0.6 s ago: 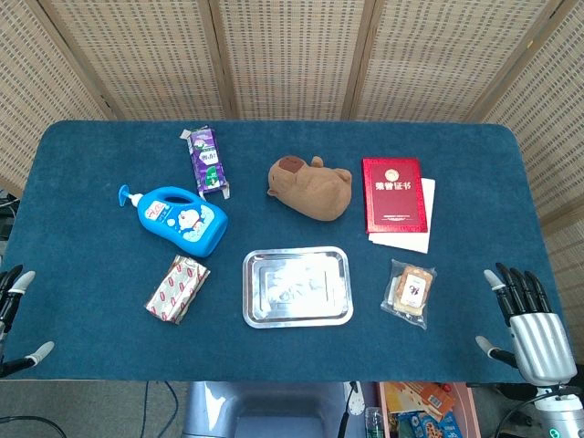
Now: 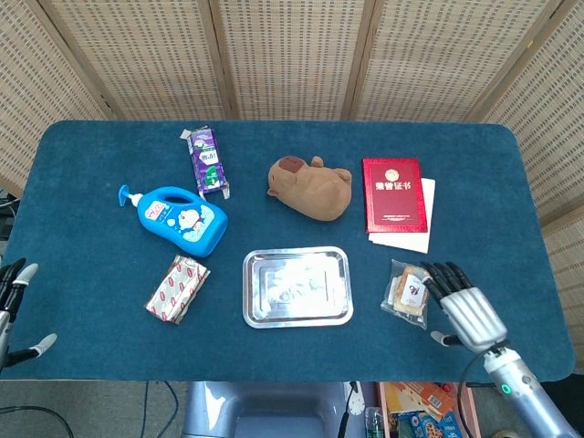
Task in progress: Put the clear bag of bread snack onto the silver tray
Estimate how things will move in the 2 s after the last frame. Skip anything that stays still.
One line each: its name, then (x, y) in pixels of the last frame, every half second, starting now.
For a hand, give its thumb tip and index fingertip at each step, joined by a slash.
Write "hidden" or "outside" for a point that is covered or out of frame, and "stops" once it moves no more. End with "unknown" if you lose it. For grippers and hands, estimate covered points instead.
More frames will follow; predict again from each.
clear bag of bread snack: (409, 293) (409, 291) (406, 291) (329, 281) (272, 291)
left robot hand: (55, 336)/(36, 265) (59, 331)/(44, 262) (64, 330)/(50, 261) (64, 325)/(48, 255) (59, 321)/(42, 253)
right robot hand: (433, 334)/(414, 270) (406, 304)/(390, 271) (400, 299)/(386, 282) (317, 292)/(302, 276) (258, 300)/(244, 287)

